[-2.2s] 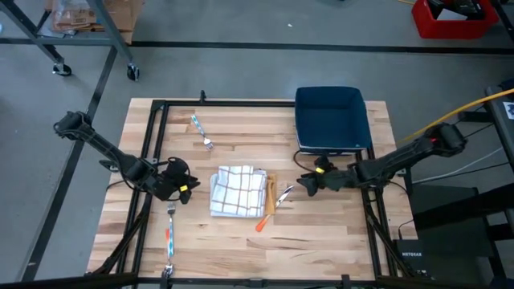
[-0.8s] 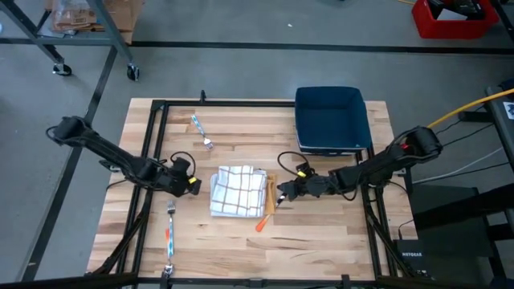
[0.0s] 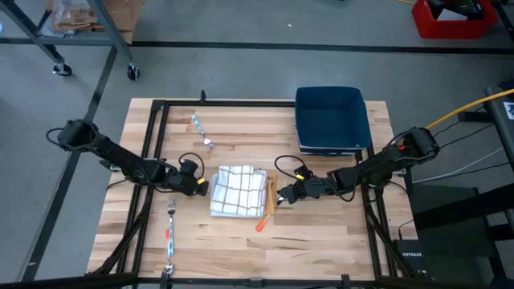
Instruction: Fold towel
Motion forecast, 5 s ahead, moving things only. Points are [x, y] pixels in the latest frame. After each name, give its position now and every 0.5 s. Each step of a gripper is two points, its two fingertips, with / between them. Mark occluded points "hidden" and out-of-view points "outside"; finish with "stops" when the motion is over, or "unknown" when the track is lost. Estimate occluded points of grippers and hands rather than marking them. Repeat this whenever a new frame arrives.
robot's left gripper: [201, 185]/[207, 187] [210, 189]/[216, 191] [211, 195]/[217, 196] [212, 194]/[219, 196] [216, 195]/[222, 196] [219, 194]/[223, 195] [227, 194]/[227, 194] [231, 192]/[231, 192] [225, 193]/[226, 194] [215, 191]/[219, 193] [215, 191]/[219, 193]
robot's right gripper: [277, 192]/[282, 189] [277, 192]/[282, 190] [277, 193]/[282, 191] [276, 193]/[281, 191] [271, 196]/[277, 196] [261, 197]/[264, 196] [252, 195]/[253, 194] [245, 190]/[245, 189] [256, 201]/[259, 198] [268, 203]/[272, 200] [282, 193]/[286, 191]

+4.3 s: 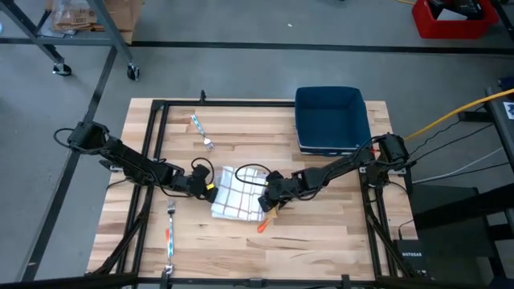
robot's left gripper: [216, 191]/[220, 194] [215, 191]/[219, 193] [217, 195]/[221, 196] [217, 195]/[221, 197] [214, 200]/[216, 203] [215, 192]/[215, 194] [223, 188]/[226, 190] [223, 193]/[226, 195] [220, 188]/[222, 190] [210, 189]/[212, 192] [205, 191]/[211, 196]
robot's right gripper: [263, 202]/[267, 200] [272, 196]/[277, 193] [282, 192]/[286, 191] [281, 199]/[285, 197] [271, 202]/[275, 200] [262, 194]/[266, 192] [265, 196]/[269, 193] [267, 200]/[271, 198] [276, 196]/[280, 193] [287, 201]/[291, 198] [287, 203]/[291, 200]

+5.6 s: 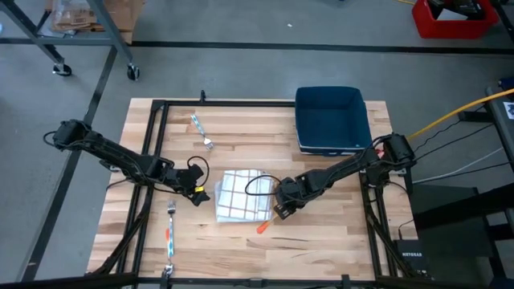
robot's left gripper: [204, 194]/[209, 200] [204, 194]/[209, 200] [204, 194]/[209, 200] [204, 194]/[209, 200] [204, 194]/[209, 200] [204, 194]/[209, 200] [204, 194]/[209, 200] [205, 192]/[210, 198] [206, 188]/[212, 192] [208, 192]/[215, 195] [214, 199]/[220, 202]
robot's right gripper: [287, 212]/[291, 209] [286, 205]/[290, 202] [278, 204]/[282, 201] [282, 197]/[286, 194] [273, 197]/[277, 194] [274, 198]/[283, 190] [271, 199]/[280, 191] [272, 205]/[280, 197] [273, 204]/[282, 196] [277, 200]/[286, 192] [276, 200]/[285, 194]

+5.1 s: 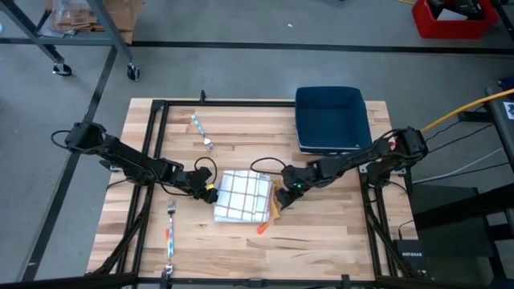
white checkered towel: [243, 196] [243, 196] [244, 196] [245, 196] [246, 195] [246, 194] [247, 199] [245, 203] [242, 204] stops
robot's left gripper: [214, 199]/[220, 202] [214, 197]/[221, 200] [216, 196]/[223, 198] [221, 197]/[228, 199] [223, 195]/[229, 196] [230, 195]/[230, 195] [239, 195]/[239, 195] [230, 200]/[232, 201] [220, 205]/[224, 207] [216, 210]/[222, 212] [214, 213]/[220, 215]
robot's right gripper: [278, 201]/[288, 195] [276, 197]/[284, 194] [272, 194]/[281, 192] [271, 192]/[279, 191] [270, 191]/[277, 189] [265, 190]/[266, 190] [256, 192]/[257, 191] [265, 200]/[265, 199] [265, 201]/[269, 199] [269, 202]/[274, 200] [269, 203]/[274, 201]

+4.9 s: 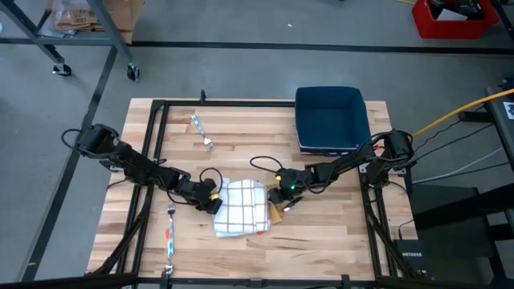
robot's left gripper: [214, 214]/[219, 216] [212, 211]/[217, 213] [205, 211]/[210, 213] [212, 212]/[218, 214] [216, 211]/[220, 213] [228, 213]/[229, 213] [236, 209]/[236, 209] [227, 211]/[229, 212] [211, 211]/[214, 213] [210, 212]/[212, 215] [202, 217]/[205, 219]
robot's right gripper: [269, 202]/[274, 201] [269, 203]/[274, 201] [270, 203]/[274, 201] [267, 207]/[271, 205] [258, 210]/[260, 208] [254, 214]/[254, 213] [249, 208]/[249, 208] [258, 207]/[259, 206] [270, 206]/[272, 204] [271, 206]/[272, 204] [275, 207]/[276, 205]

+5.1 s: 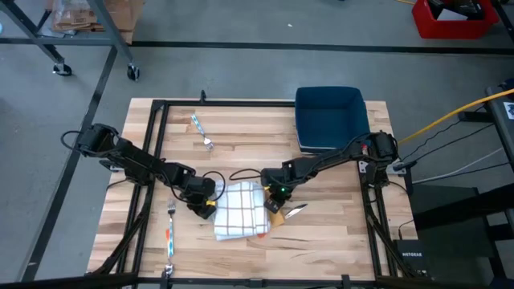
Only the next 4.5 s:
white checkered towel: [241, 209] [242, 209] [241, 204] [243, 194] [243, 189] [248, 182] [256, 175] [266, 163] [280, 142] [295, 124]
light blue towel: [239, 210] [240, 210] [240, 205] [242, 194] [242, 189] [248, 182] [255, 175] [265, 163] [279, 142] [294, 124]
mustard yellow towel: [257, 208] [257, 207] [256, 203] [256, 196] hidden hidden hidden [275, 159] [290, 138] [305, 120]
robot's left gripper: [202, 217]/[204, 220] [204, 236]/[207, 237] [217, 218]/[220, 219] [219, 201]/[222, 202] [232, 191]/[235, 192] [241, 192]/[241, 192] [250, 184]/[250, 184] [261, 165]/[261, 165] [276, 147]/[276, 147] [292, 131]/[292, 131]
robot's right gripper: [274, 206]/[275, 205] [273, 203]/[274, 202] [268, 203]/[269, 202] [269, 196]/[270, 194] [256, 194]/[256, 194] [254, 195]/[254, 194] [263, 180]/[263, 180] [276, 157]/[276, 157] [289, 138]/[290, 138] [304, 121]/[304, 121]

